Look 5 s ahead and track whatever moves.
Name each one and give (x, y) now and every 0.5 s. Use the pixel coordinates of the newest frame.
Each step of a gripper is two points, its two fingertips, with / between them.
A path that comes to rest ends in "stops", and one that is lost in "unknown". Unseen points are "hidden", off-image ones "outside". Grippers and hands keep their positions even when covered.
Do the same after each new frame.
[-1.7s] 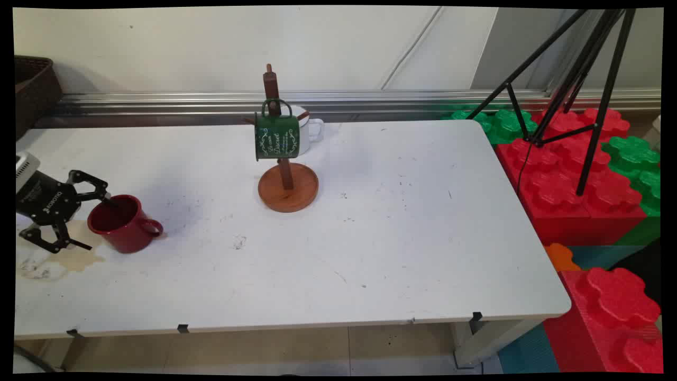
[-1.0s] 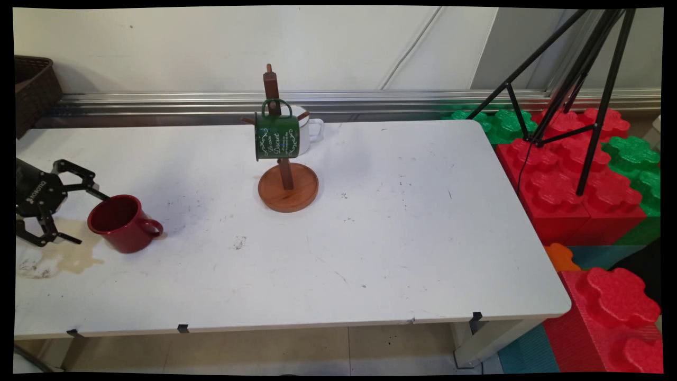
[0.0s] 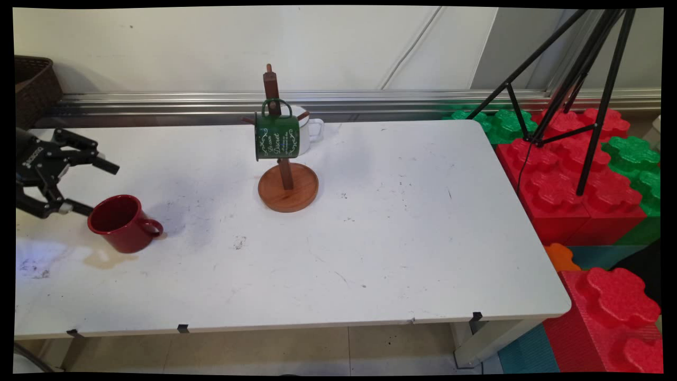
black robot gripper: (116, 170)/(92, 212) (132, 157)/(109, 196) (150, 145)/(128, 181) (176, 137)/(157, 171) (205, 133)/(191, 165) (233, 134)/(223, 164) (255, 137)/(248, 164) (270, 135)/(264, 161) (279, 134)/(275, 158) (282, 136)/(279, 156) (282, 140)/(280, 153)

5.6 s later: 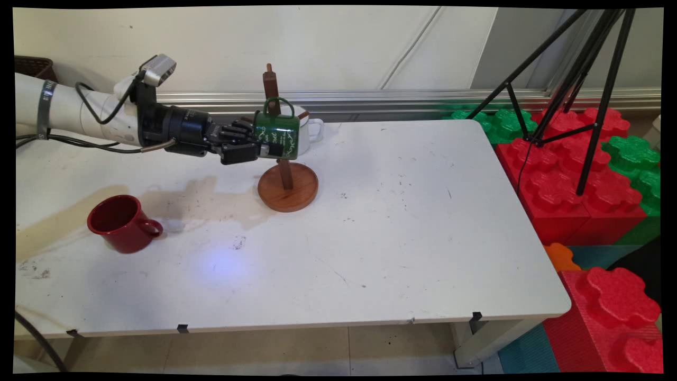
green mug with white lettering: (276, 134) (272, 135) (263, 136) (239, 135) (213, 132) (188, 130) (169, 132) (151, 134) (141, 140) (134, 148) (132, 157)
black robot gripper: (282, 145)/(281, 150) (277, 149)/(276, 154) (268, 152)/(266, 157) (243, 151)/(241, 156) (216, 149)/(214, 154) (189, 147)/(187, 153) (170, 150)/(167, 155) (152, 153)/(149, 158) (140, 158)/(136, 162) (131, 166)/(128, 170) (128, 174)/(125, 179)

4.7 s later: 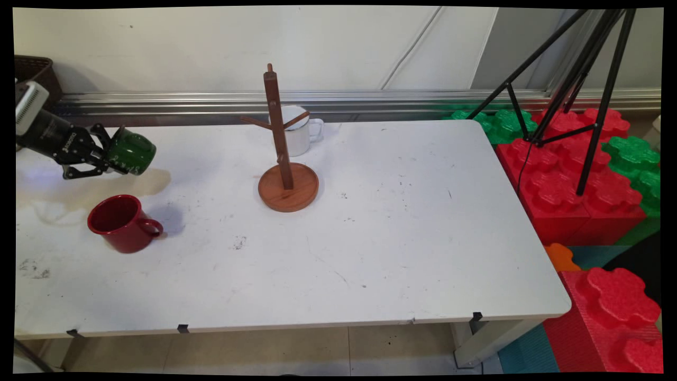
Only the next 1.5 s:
green mug with white lettering: (131, 151) (132, 160) (135, 166) (139, 171)
black robot gripper: (128, 168)/(125, 173) (128, 177)/(125, 181) (130, 182)/(127, 186) (133, 186)/(130, 190)

